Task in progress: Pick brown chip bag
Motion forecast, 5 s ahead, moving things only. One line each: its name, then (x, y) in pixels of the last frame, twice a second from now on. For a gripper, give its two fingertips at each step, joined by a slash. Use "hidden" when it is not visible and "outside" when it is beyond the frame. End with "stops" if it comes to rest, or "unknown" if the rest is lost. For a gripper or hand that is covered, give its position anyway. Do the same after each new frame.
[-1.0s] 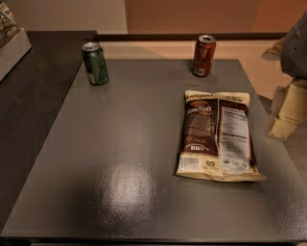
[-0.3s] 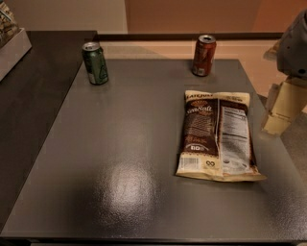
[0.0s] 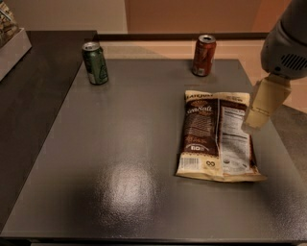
brown chip bag: (218, 136) (218, 136) (218, 136) (218, 136) (218, 136) (218, 136) (218, 136) (218, 132) (218, 124) (216, 108) (215, 88)
robot gripper: (248, 131)/(267, 59) (225, 126)/(264, 61) (212, 122)/(270, 69) (204, 117)/(275, 87) (196, 113)/(272, 104) (193, 114)/(265, 113) (191, 118)/(254, 119) (196, 118)/(243, 116) (200, 112)/(233, 108) (200, 96)/(227, 90) (200, 76)/(223, 69)

